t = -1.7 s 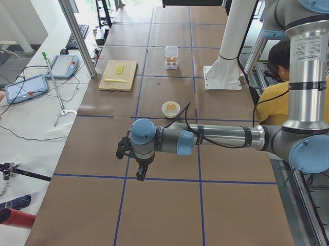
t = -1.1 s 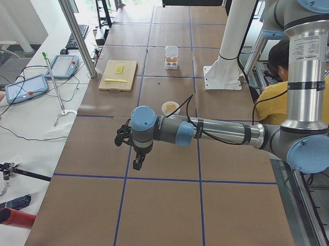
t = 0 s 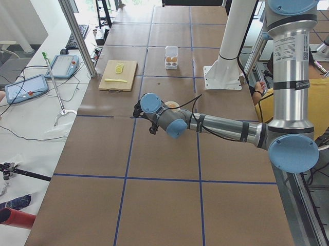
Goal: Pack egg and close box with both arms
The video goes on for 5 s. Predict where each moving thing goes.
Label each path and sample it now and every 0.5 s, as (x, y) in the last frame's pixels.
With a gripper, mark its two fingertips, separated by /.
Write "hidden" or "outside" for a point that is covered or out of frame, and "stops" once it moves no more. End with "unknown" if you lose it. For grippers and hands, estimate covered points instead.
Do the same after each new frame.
robot's left gripper: (156, 131)/(162, 116) (171, 118)/(175, 104) (176, 115)/(179, 102) (174, 111)/(176, 100) (175, 112)/(176, 101) (174, 113)/(175, 104) (172, 113)/(173, 104) (172, 113)/(173, 105) (172, 112)/(173, 106) (172, 110)/(172, 104) (171, 108)/(171, 102)

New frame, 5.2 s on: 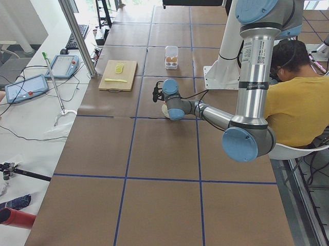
brown egg: hidden hidden (168, 69) (170, 64) (173, 56) (173, 55) (172, 55) (171, 56) (172, 58) (173, 61) (174, 62)
robot's left gripper: (170, 107)/(171, 101) (168, 98)/(169, 92) (168, 78)/(169, 73) (172, 64)/(174, 59) (174, 61)/(177, 57) (171, 60)/(174, 56) (171, 61)/(174, 58) (171, 60)/(174, 57) (171, 62)/(174, 58) (171, 62)/(174, 59) (170, 63)/(176, 56)

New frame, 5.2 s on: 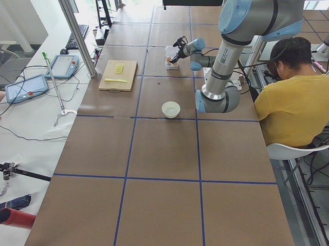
robot's left gripper: (170, 62)/(176, 56) (164, 61)/(171, 54) (153, 69)/(160, 62) (144, 88)/(150, 79) (138, 105)/(144, 94) (128, 116)/(137, 107) (127, 122)/(137, 113) (126, 125)/(136, 116) (125, 137)/(135, 126) (119, 153)/(132, 141) (119, 160)/(131, 146)
robot's right gripper: (165, 13)/(165, 10) (165, 13)/(164, 10) (163, 15)/(162, 13) (161, 25)/(161, 22) (163, 37)/(163, 34) (169, 43)/(169, 41) (172, 52)/(172, 50) (171, 55)/(173, 52) (166, 45)/(168, 42) (162, 30)/(163, 27) (164, 15)/(164, 12)

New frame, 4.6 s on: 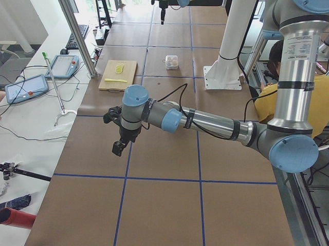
robot's left gripper: (119, 156)/(132, 143) (120, 161)/(132, 146) (132, 171)/(142, 155) (128, 169)/(139, 153) (129, 173)/(139, 156) (134, 177)/(144, 160) (135, 177)/(144, 160) (135, 177)/(145, 160) (136, 178)/(145, 161) (142, 178)/(149, 160) (145, 175)/(150, 157)
robot's right gripper: (162, 27)/(163, 23) (165, 13)/(164, 9) (167, 7)/(166, 4) (167, 7)/(167, 4) (167, 8)/(167, 5) (165, 8)/(165, 4) (166, 8)/(166, 4) stops

